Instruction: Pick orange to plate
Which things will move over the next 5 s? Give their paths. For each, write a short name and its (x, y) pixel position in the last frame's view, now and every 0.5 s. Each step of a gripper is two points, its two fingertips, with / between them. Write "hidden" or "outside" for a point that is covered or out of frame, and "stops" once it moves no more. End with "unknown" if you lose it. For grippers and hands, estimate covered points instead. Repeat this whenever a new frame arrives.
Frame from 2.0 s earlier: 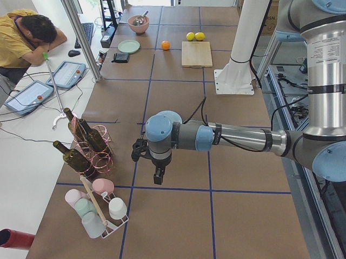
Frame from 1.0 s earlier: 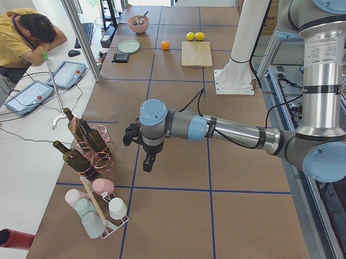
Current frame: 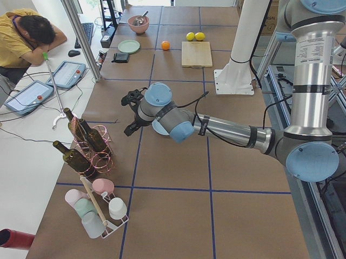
light blue plate: (167, 122) (167, 122) (167, 122) (167, 122) (163, 113) (157, 98) (157, 88) (160, 82) stops
robot's left gripper: (133, 134)/(147, 122) (149, 137)/(155, 124) (158, 139)/(160, 130) (162, 137)/(164, 132) (163, 132)/(163, 132) (156, 107)/(156, 107) (153, 89)/(153, 89) (159, 87)/(159, 87) (158, 90)/(159, 85) (145, 101)/(151, 92) (121, 135)/(134, 126)

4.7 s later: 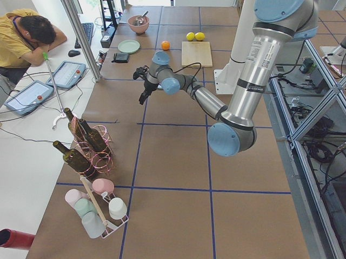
robot's left gripper: (135, 109)/(144, 101) (116, 155)/(132, 145) (149, 195)/(160, 177) (158, 202)/(166, 182) (157, 207)/(165, 187) (157, 205)/(165, 185) stops
robot's right gripper: (172, 3)/outside (171, 6)/(167, 3) (168, 13)/(164, 9) (167, 21)/(164, 17) (166, 35)/(164, 29) (167, 42)/(165, 36) (168, 46)/(166, 40) (168, 47)/(166, 41) (167, 50)/(165, 43) (167, 52)/(165, 45) (167, 53)/(165, 47)

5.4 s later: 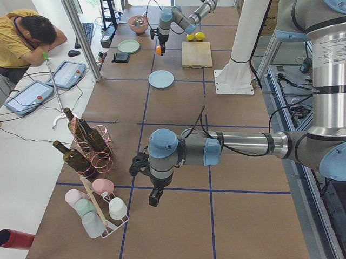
orange fruit: (160, 51) (161, 62) (162, 73) (162, 76) stops
robot's left gripper: (156, 203)/(165, 183) (156, 202)/(165, 183) (156, 202)/(165, 183) (157, 203)/(165, 183) (157, 204)/(166, 184) (157, 204)/(166, 184) (158, 204)/(167, 184) (161, 198)/(167, 177) stops
robot's right gripper: (162, 57)/(161, 51) (159, 71)/(159, 64) (162, 81)/(163, 73) (163, 82)/(164, 74) (162, 83)/(163, 74) (157, 79)/(158, 69) (148, 58)/(147, 50) (150, 29)/(147, 22) (159, 6)/(156, 0) (173, 7)/(170, 2) (174, 8)/(173, 3)

